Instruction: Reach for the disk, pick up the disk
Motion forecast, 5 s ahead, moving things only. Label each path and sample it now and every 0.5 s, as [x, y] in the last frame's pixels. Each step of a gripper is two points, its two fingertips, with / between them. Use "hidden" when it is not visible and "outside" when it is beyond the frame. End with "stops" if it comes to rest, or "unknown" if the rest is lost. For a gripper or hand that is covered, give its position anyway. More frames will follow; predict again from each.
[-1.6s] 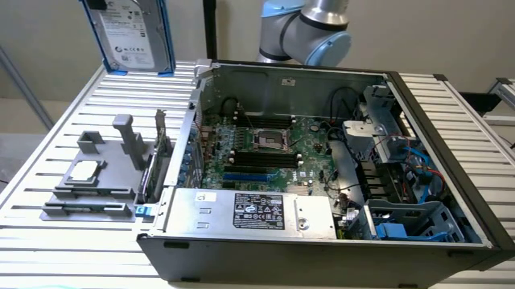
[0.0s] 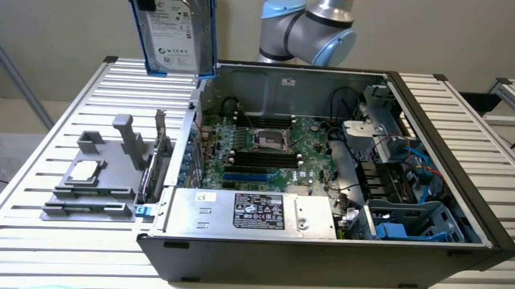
hard drive in blue caddy: [175, 22] [190, 26] [205, 30] [220, 34] [235, 38] [250, 42] [265, 47] [280, 51] [296, 55] [311, 60] [327, 64]
gripper: [147, 10]/[149, 4] [163, 13]/[165, 6] [179, 16]/[180, 8] [194, 19]/[196, 12] [209, 24]/[211, 16] [225, 28]/[226, 20] [240, 32]/[242, 24] [256, 37]/[257, 29] [272, 43]/[273, 35] [288, 48]/[288, 40] [304, 54]/[304, 45]

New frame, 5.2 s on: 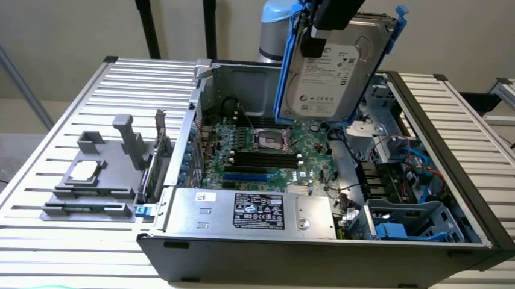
hard drive in blue caddy: [333, 66] [345, 72] [358, 79] [370, 85] [386, 93] [404, 100] [423, 107] [442, 110] [455, 113] [466, 115] [470, 116]
gripper: [311, 56]/[310, 47] [322, 64]/[321, 55] [334, 73]/[332, 63] [346, 81]/[344, 71] [362, 91]/[359, 80] [382, 98]/[378, 87] [406, 104]/[402, 93] [430, 108]/[425, 97] [447, 111]/[441, 99] [459, 113]/[453, 102] [464, 115]/[457, 104]

